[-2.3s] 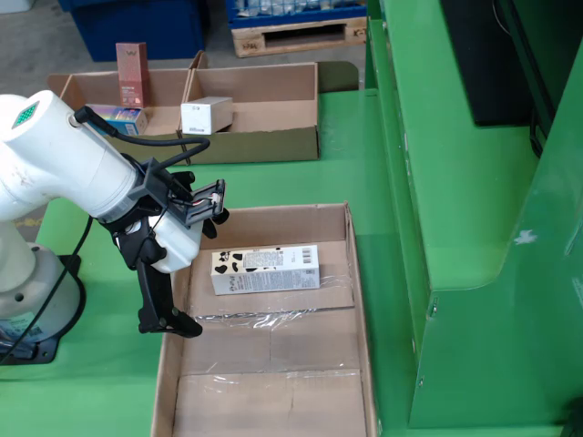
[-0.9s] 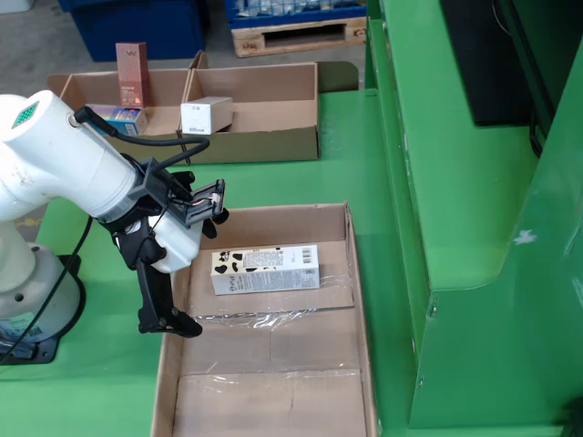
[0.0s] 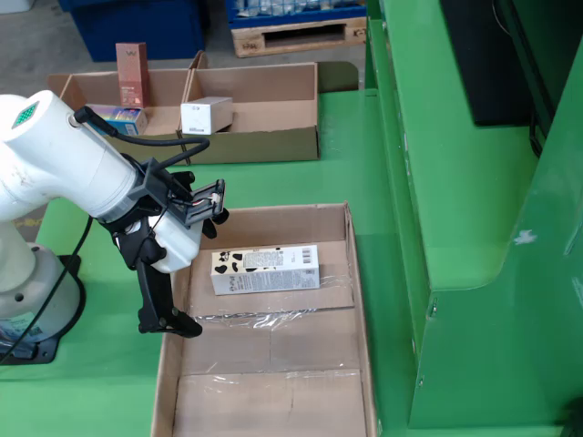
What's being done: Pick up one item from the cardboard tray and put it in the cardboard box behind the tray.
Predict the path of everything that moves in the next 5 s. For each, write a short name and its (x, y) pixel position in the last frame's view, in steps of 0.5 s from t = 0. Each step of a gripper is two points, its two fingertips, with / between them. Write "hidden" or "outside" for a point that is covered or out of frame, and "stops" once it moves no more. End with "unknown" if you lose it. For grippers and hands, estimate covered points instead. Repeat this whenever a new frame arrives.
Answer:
robot's right gripper: (211, 234)/(202, 320) (211, 234)/(202, 320) (211, 234)/(202, 319) (212, 208)/(213, 284) (211, 195)/(217, 267) (211, 195)/(217, 266) (211, 195)/(217, 266) (209, 185)/(218, 252) (207, 174)/(220, 237) (207, 174)/(220, 237) (221, 183)/(235, 249)

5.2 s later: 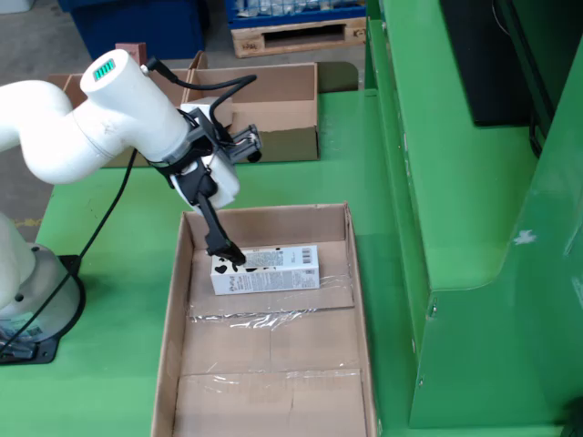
robot's right gripper: (226, 190)/(239, 255) (235, 199)/(250, 264) (235, 204)/(251, 268) (243, 210)/(259, 274) (248, 221)/(264, 285) (250, 224)/(267, 288) (251, 232)/(269, 297) (254, 241)/(272, 305) (259, 247)/(276, 312) (260, 252)/(277, 317) (260, 252)/(277, 318)

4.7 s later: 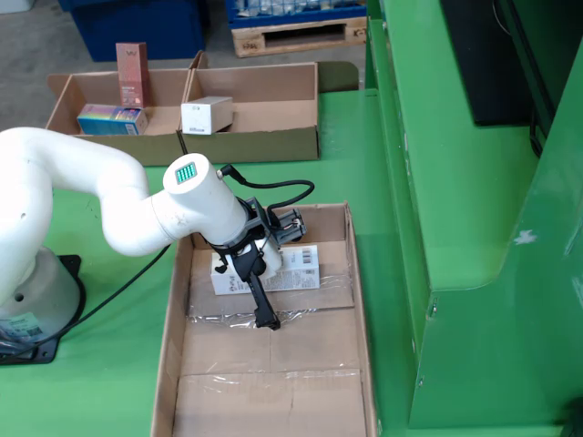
white cow-print carton: (265, 269) (265, 269) (265, 269) (269, 279) (271, 284) (270, 283) (264, 277) (259, 272) (248, 254) (249, 204) (251, 177)
robot's right gripper: (260, 252)/(277, 318) (260, 252)/(277, 318) (265, 263)/(279, 314) (270, 275)/(278, 304) (272, 276)/(279, 302) (272, 276)/(279, 302) (272, 276)/(279, 302) (262, 266)/(268, 291) (250, 251)/(253, 275) (250, 198)/(253, 221) (253, 160)/(257, 183)

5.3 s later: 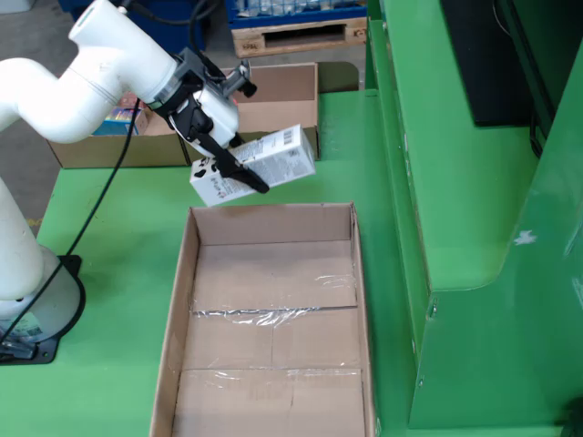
white cow-print carton: (252, 166) (245, 138) (239, 110) (233, 86) (232, 80) (231, 76) (232, 71) (230, 50) (216, 33) (201, 16) (189, 3)
robot's right gripper: (256, 162)/(259, 184) (252, 142)/(256, 163) (241, 123)/(246, 142) (237, 85)/(243, 107) (237, 80)/(242, 102) (237, 80)/(242, 103) (237, 79)/(243, 101) (233, 60)/(243, 76) (230, 20)/(246, 27) outside outside

